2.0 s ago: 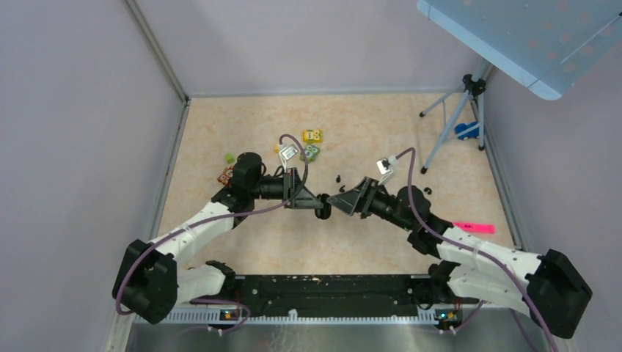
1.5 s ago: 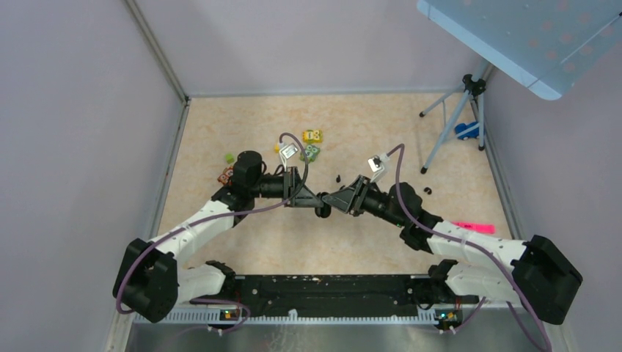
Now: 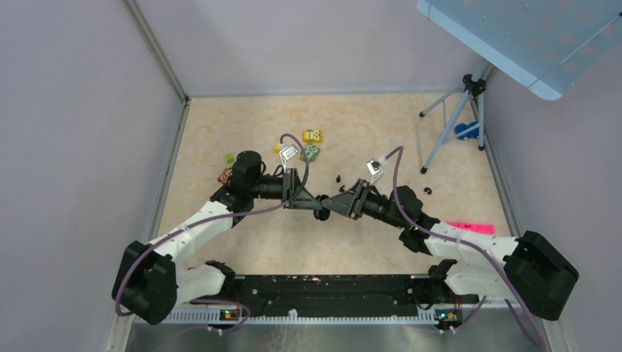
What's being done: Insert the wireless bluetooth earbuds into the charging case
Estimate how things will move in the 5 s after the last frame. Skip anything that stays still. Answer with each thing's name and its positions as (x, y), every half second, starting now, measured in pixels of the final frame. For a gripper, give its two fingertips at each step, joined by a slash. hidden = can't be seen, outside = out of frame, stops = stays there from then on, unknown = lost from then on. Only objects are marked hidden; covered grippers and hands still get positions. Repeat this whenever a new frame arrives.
black charging case: (322, 207) (326, 215) (330, 208) (339, 201) (343, 199) (341, 199) (338, 200) stops
robot's left gripper: (321, 206)/(323, 206) (318, 201)/(324, 203) (309, 194)/(319, 197) (302, 198)/(316, 196) (300, 200)/(315, 197) (318, 198)/(323, 197) (326, 199)/(329, 199) (331, 201)/(332, 201) stops
robot's right gripper: (321, 202)/(324, 202) (325, 208)/(328, 208) (333, 202)/(335, 203) (343, 193)/(345, 194) (347, 194)/(349, 195) (345, 195)/(345, 196) (341, 194)/(340, 195) stops

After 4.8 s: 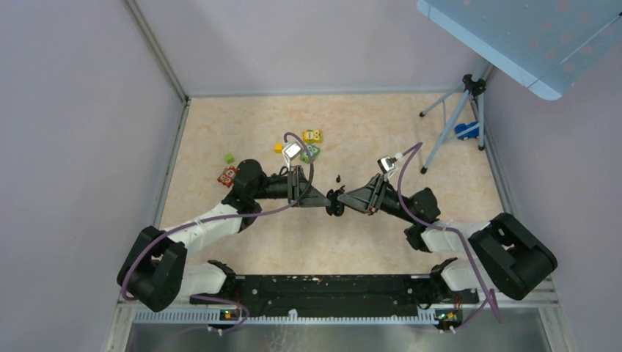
black charging case: (334, 202) (334, 202) (334, 202) (334, 202) (334, 205) (329, 202) (327, 206) (324, 210) (324, 212) (323, 213) (317, 213)
black earbud: hidden hidden hidden hidden hidden (429, 237) (429, 237) (429, 237) (429, 237) hidden (391, 225)
robot's left gripper: (331, 202)/(331, 202) (331, 203)/(332, 202) (332, 201)/(332, 200) (332, 201)/(332, 200) (331, 203)/(332, 203) (325, 201)/(327, 200) (323, 205)/(325, 205) (321, 210)/(323, 210) (321, 211)/(323, 211) (320, 212)/(322, 212) (313, 210)/(315, 210)
robot's right gripper: (337, 196)/(336, 197) (337, 196)/(336, 197) (337, 196)/(336, 197) (337, 196)/(336, 196) (337, 197)/(336, 199) (364, 179)/(378, 185) (419, 211)/(437, 226) (425, 226)/(440, 243) (419, 227)/(431, 240) (421, 230)/(423, 232) (388, 219)/(390, 221)

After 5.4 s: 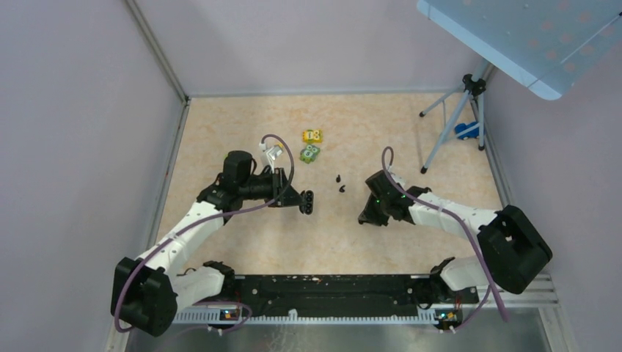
black charging case: (306, 202) (306, 203) (304, 202) (302, 200) (303, 202) (304, 203) (304, 204) (304, 203) (305, 196) (309, 186) (309, 188)
black earbud: (362, 221) (344, 217) (344, 217) (344, 217) (345, 218) (347, 218) (350, 219) (349, 215) (342, 201) (337, 190) hidden
robot's left gripper: (303, 202)/(306, 202) (303, 202)/(306, 202) (300, 201)/(303, 201) (298, 200)/(301, 199) (299, 202)/(302, 202) (301, 202)/(303, 202) (301, 203)/(304, 203) (301, 203)/(303, 203) (301, 190)/(303, 191) (306, 183)/(308, 185) (306, 197)/(308, 197)
robot's right gripper: (360, 218)/(364, 220) (352, 212)/(359, 214) (337, 211)/(345, 212) (334, 213)/(341, 214) (336, 215)/(343, 216) (337, 215)/(344, 216) (349, 218)/(351, 218) (350, 213)/(351, 213) (342, 208)/(343, 208) (343, 188)/(343, 187) (324, 191)/(324, 191)

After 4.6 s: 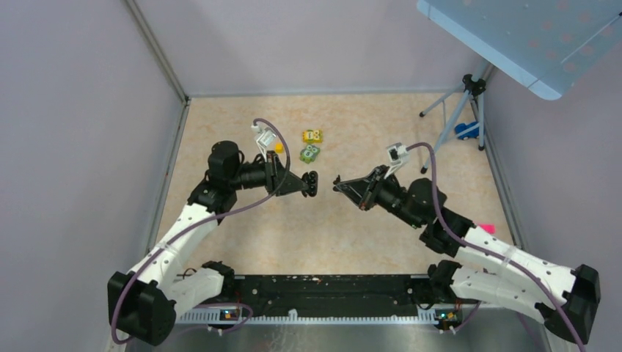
black charging case: (310, 184) (309, 189) (309, 194) (308, 198) (306, 199) (306, 200) stops
robot's left gripper: (306, 183)/(308, 185) (306, 197)/(308, 197) (306, 197)/(308, 196) (305, 197)/(307, 197) (304, 198)/(306, 197) (303, 199)/(306, 199) (302, 201)/(305, 200) stops
robot's right gripper: (337, 184)/(338, 183) (324, 191)/(324, 191) (317, 190)/(318, 190) (314, 190)/(315, 190) (313, 191)/(314, 191) (311, 192)/(311, 192) (307, 193)/(312, 193) (327, 181)/(340, 183) (418, 182)/(432, 192) (421, 186)/(436, 195) (423, 191)/(433, 195)

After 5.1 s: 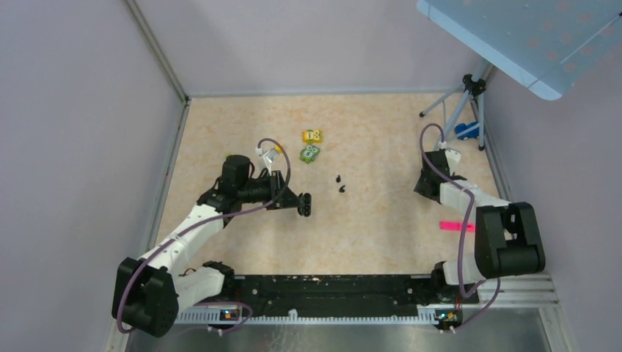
black earbud: hidden hidden hidden hidden (408, 197) (404, 198) (398, 199) (392, 200) (392, 200) hidden hidden
robot's right gripper: (423, 189)/(433, 194) (424, 187)/(431, 190) (421, 187)/(426, 189) (386, 200)/(392, 200) (419, 198)/(425, 200) (416, 198)/(421, 200) (405, 199)/(410, 200) (395, 200)/(401, 200) (392, 197)/(398, 197) (392, 202)/(399, 204) (389, 202)/(397, 204)

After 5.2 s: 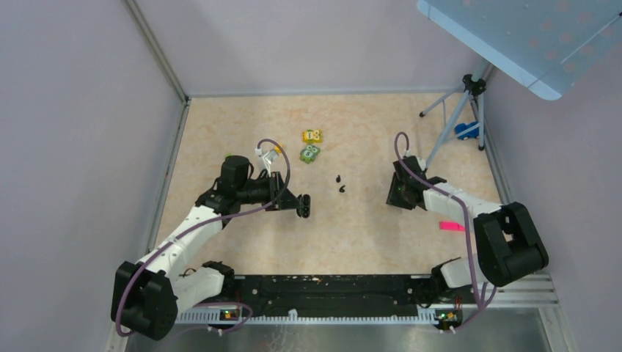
robot's right gripper: (389, 202)/(396, 204) (384, 199)/(392, 200) (383, 198)/(391, 199) (387, 195)/(394, 196) (394, 193)/(394, 193) (374, 198)/(374, 198) (362, 218)/(364, 218) (357, 207)/(367, 206) (372, 216)/(381, 219) (370, 219)/(377, 222) (366, 220)/(372, 222)

